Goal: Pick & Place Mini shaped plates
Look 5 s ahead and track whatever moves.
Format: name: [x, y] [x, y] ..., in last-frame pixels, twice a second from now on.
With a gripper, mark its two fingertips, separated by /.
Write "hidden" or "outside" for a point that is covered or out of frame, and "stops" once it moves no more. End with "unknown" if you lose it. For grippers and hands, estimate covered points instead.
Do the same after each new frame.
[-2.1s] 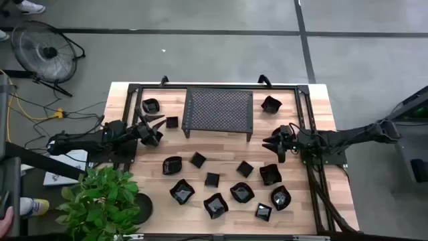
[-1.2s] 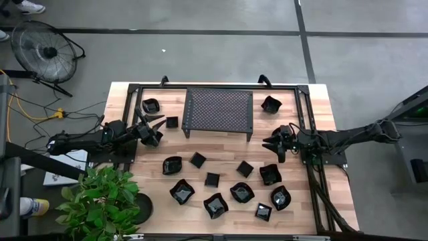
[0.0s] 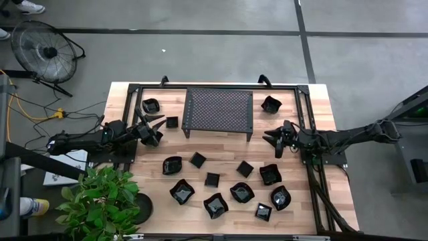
robot's right gripper: [262, 137]/[264, 133] [264, 128]/[267, 123] [272, 109]/[277, 105] [283, 104]/[288, 103] [275, 106]/[279, 103] [274, 116]/[275, 110] [277, 118]/[276, 112] [275, 117]/[273, 109] stops

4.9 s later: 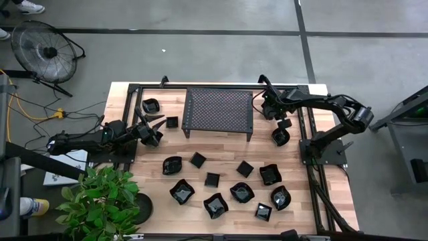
black wavy mini plate: [271, 104] [271, 104] [272, 105] [271, 105] [270, 105] [269, 105] [270, 103] [274, 101] [277, 98] [266, 98] [253, 99]
robot's right gripper: [275, 115]/[274, 111] [274, 115]/[273, 112] [277, 115]/[276, 112] [277, 113]/[275, 110] [270, 114]/[270, 111] [270, 113]/[271, 110] [273, 110]/[273, 109] [276, 107]/[276, 107] [282, 106]/[282, 106] [275, 105]/[275, 105] [261, 111]/[261, 111]

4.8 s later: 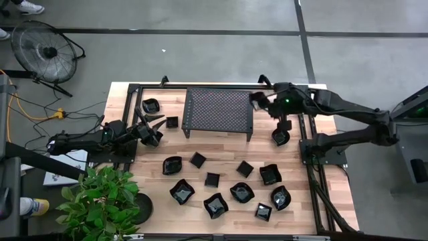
black wavy mini plate: [258, 100] [245, 98] [241, 97] [242, 98] stops
robot's right gripper: [267, 108]/[267, 108] [254, 105]/[254, 105] [247, 107]/[247, 107] [247, 103]/[247, 103] [246, 105]/[246, 105] [249, 106]/[249, 106] [249, 108]/[249, 108] [248, 109]/[249, 104] [257, 110]/[259, 104] [265, 136]/[266, 131] [270, 157]/[270, 152]

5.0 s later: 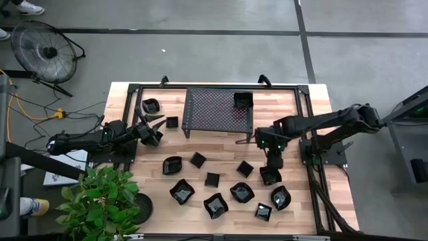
black wavy mini plate: [270, 174] [270, 174] [270, 174] [270, 174] [270, 174] [270, 175] [268, 174] [263, 163] [258, 151] [253, 134] [248, 109]
robot's right gripper: [270, 157]/[270, 152] [268, 168]/[267, 164] [265, 170]/[264, 165] [265, 170]/[265, 165] [267, 169]/[266, 164] [266, 169]/[266, 166] [267, 169]/[267, 169] [265, 165]/[265, 165] [261, 145]/[261, 145] [256, 126]/[256, 126] [255, 102]/[255, 102]

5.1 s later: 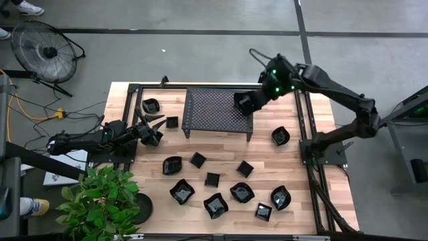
black wavy mini plate: [247, 104] [245, 100] stops
robot's right gripper: [255, 98]/[255, 98] [257, 85]/[257, 85] [250, 93]/[250, 93] [249, 96]/[249, 96] [251, 96]/[251, 96] [248, 98]/[251, 97] [248, 109]/[250, 108] [250, 118]/[252, 116] [249, 136]/[250, 132] [243, 162]/[243, 158] [233, 185]/[231, 181]

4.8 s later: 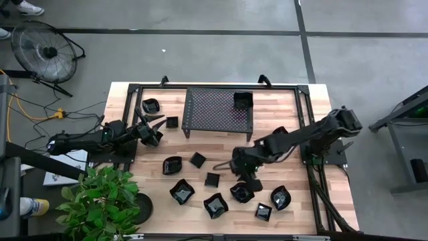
robot's right gripper: [237, 182]/[235, 177] [226, 189]/[224, 185] [220, 195]/[217, 192] [219, 199]/[216, 196] [218, 200]/[215, 196] [217, 199]/[213, 196] [216, 198]/[213, 195] [216, 199]/[212, 196] [215, 199]/[215, 198] [216, 198]/[216, 198] [218, 192]/[218, 192]

